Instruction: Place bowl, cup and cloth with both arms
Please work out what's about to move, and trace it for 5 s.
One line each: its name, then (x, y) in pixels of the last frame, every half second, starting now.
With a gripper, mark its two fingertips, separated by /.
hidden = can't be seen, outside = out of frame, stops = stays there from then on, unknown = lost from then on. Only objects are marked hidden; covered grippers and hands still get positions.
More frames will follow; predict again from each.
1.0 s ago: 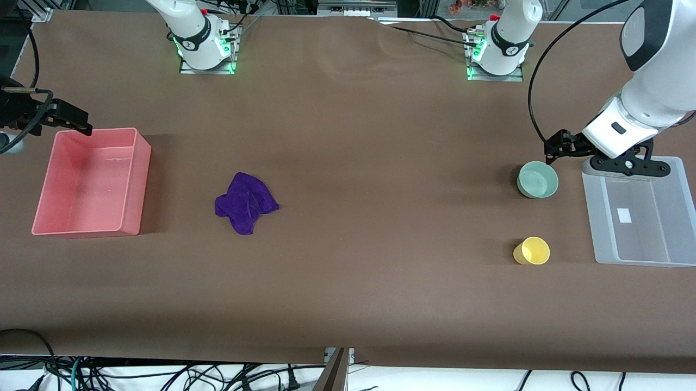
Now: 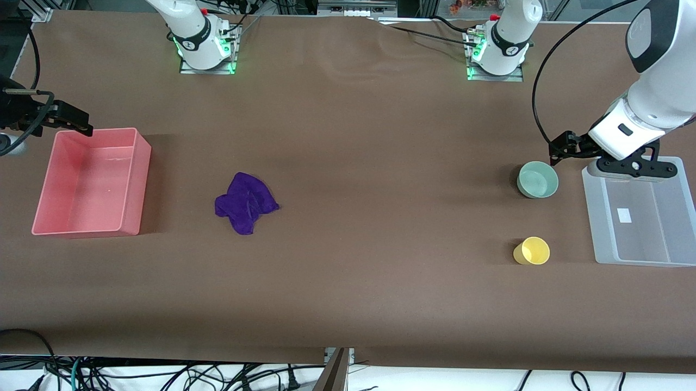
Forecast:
purple cloth: (246, 202) (246, 202) (246, 202) (246, 202) (246, 202) (249, 202) (224, 206) (132, 181) (66, 163) (98, 166) (113, 182)
pale green bowl: (537, 179) (537, 179) (537, 179) (537, 179) (537, 179) (537, 179) (548, 174) (617, 183) (643, 197) (632, 203) (632, 203)
robot's left gripper: (553, 162)/(595, 166) (553, 161)/(594, 165) (551, 152)/(590, 159) (558, 169)/(585, 186) (545, 187)/(567, 205) (545, 191)/(553, 198) (558, 188)/(559, 189) (638, 201)/(639, 201) (661, 211)/(662, 212) (653, 217)/(664, 227) (639, 220)/(669, 243)
robot's right gripper: (43, 132)/(89, 132) (49, 139)/(95, 138) (98, 172)/(138, 169) (168, 205)/(202, 202) (211, 209)/(240, 206) (223, 206)/(241, 204) (211, 206)/(213, 206) (99, 174)/(101, 174) (41, 157)/(44, 156) (74, 161)/(77, 160) (44, 162)/(69, 157)

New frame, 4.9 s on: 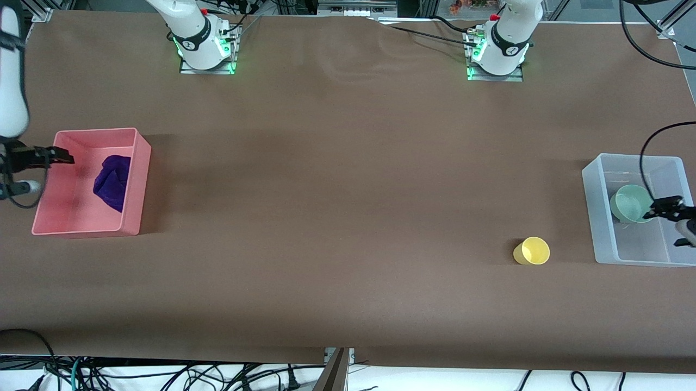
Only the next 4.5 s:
yellow cup: (532, 251) (532, 251) (532, 251) (533, 246) (571, 229) (625, 209) (647, 200) (643, 206) (642, 207) hidden
robot's left gripper: (646, 217)/(676, 241) (574, 237)/(604, 248) (537, 253)/(559, 254) (540, 251)/(542, 251) (578, 232)/(579, 232) (669, 209)/(670, 209) (660, 205)/(661, 206) (656, 205)/(671, 213) (626, 210)/(662, 228) (578, 199)/(614, 212)
robot's right gripper: (50, 164)/(71, 160) (47, 157)/(90, 144) (12, 171)/(62, 160) (35, 146)/(80, 144) (42, 142)/(85, 141) stops

